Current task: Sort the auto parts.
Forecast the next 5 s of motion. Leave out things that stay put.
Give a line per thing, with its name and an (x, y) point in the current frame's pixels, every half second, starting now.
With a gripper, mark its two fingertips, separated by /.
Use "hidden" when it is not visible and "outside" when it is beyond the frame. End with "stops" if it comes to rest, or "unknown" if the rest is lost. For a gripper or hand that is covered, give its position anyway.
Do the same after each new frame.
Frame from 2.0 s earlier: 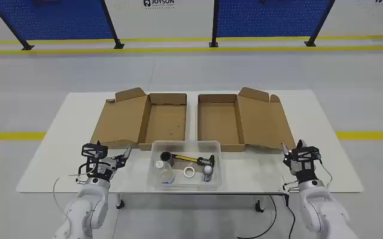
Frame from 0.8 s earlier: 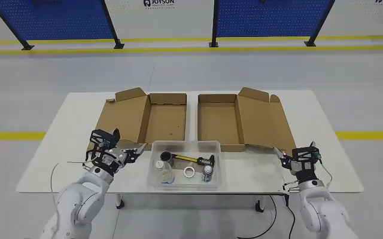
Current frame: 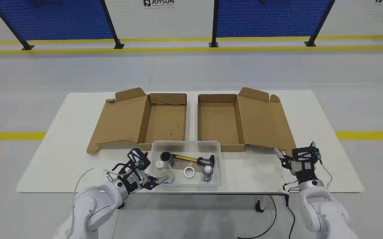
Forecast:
clear plastic bottle: (165, 173) (165, 173) (165, 173) (167, 171) (175, 167) (184, 168) (192, 174) (196, 176) stops
robot's left gripper: (145, 152)/(168, 179) (154, 156)/(175, 182) (156, 156)/(176, 181) (160, 157)/(177, 179) (168, 161)/(176, 171) (174, 161)/(179, 166) (163, 149)/(183, 175) (166, 145)/(183, 176) (176, 143)/(190, 177) (187, 148)/(199, 181) (187, 152)/(197, 184)

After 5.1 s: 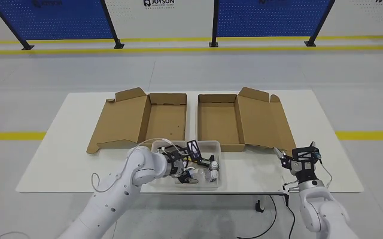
clear plastic bottle: (196, 176) (195, 179) (194, 180) (194, 182) (193, 182) (193, 181) (193, 180) (193, 177) (193, 175) (191, 173) (188, 172)
blue spray can: (212, 170) (212, 167) (212, 164) (213, 166) (213, 166) (213, 167) (213, 164) (212, 160) (211, 156) (210, 154) (208, 153)
robot's left gripper: (186, 152)/(197, 184) (187, 154)/(196, 185) (186, 155)/(192, 188) (189, 163)/(191, 187) (189, 164)/(191, 191) (189, 165)/(190, 192) (187, 168)/(189, 190) (188, 167)/(189, 187) (188, 164)/(189, 183) (188, 158)/(190, 177) (187, 157)/(188, 174)

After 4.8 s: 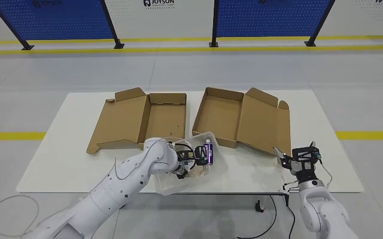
clear plastic bottle: (189, 172) (187, 171) (185, 171) (185, 171) (186, 172) (187, 172) (187, 172) (187, 172) (188, 170) (191, 165) (194, 161)
blue spray can: (208, 153) (207, 153) (206, 152) (206, 153) (207, 153) (207, 153) (208, 154) (208, 155) (208, 152) (208, 157) (208, 161)
robot's left gripper: (186, 158)/(188, 177) (183, 157)/(185, 173) (179, 160)/(180, 176) (181, 159)/(182, 176) (183, 160)/(184, 176) (186, 155)/(187, 180) (188, 160)/(189, 178) (188, 159)/(188, 180) (188, 158)/(189, 173) (188, 151)/(190, 167) (194, 152)/(197, 169)

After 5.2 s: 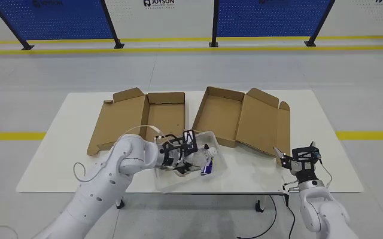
clear plastic bottle: (196, 159) (191, 157) (186, 144) (178, 129) (176, 124) (170, 110) (159, 114) (157, 118) (154, 127) stops
robot's left gripper: (196, 152)/(199, 169) (193, 151)/(195, 168) (188, 134)/(194, 150) (176, 121)/(186, 134) (174, 114)/(185, 125) (165, 104)/(177, 112) (154, 109)/(166, 115) (153, 113)/(164, 119) (142, 114)/(167, 124) (135, 103)/(164, 115) (159, 109)/(184, 135)

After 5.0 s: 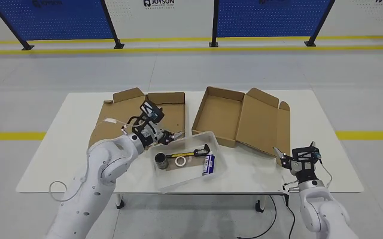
blue spray can: (209, 164) (209, 164) (209, 164) (209, 164) (209, 164) (210, 165) (212, 168) stops
robot's left gripper: (159, 109)/(184, 135) (173, 117)/(195, 145) (178, 119)/(199, 148) (192, 131)/(208, 160) (203, 139)/(217, 168) (212, 142)/(224, 173) (218, 144)/(229, 177) (216, 143)/(228, 175) (206, 146)/(226, 174) (206, 145)/(226, 173) (202, 155)/(228, 173)

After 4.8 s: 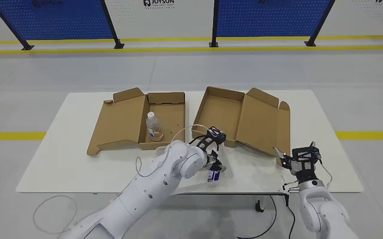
blue spray can: (214, 170) (214, 170) (213, 170) (211, 168) (210, 167) (210, 166) (207, 160) (201, 148) (194, 135) (191, 132) (187, 127)
robot's left gripper: (201, 149)/(226, 170) (200, 156)/(227, 173) (202, 162)/(222, 174) (201, 163)/(219, 173) (204, 164)/(215, 170) (205, 161)/(216, 167) (205, 156)/(216, 162) (200, 143)/(213, 148) (190, 128)/(204, 132) (184, 125)/(198, 129) (183, 121)/(196, 124)

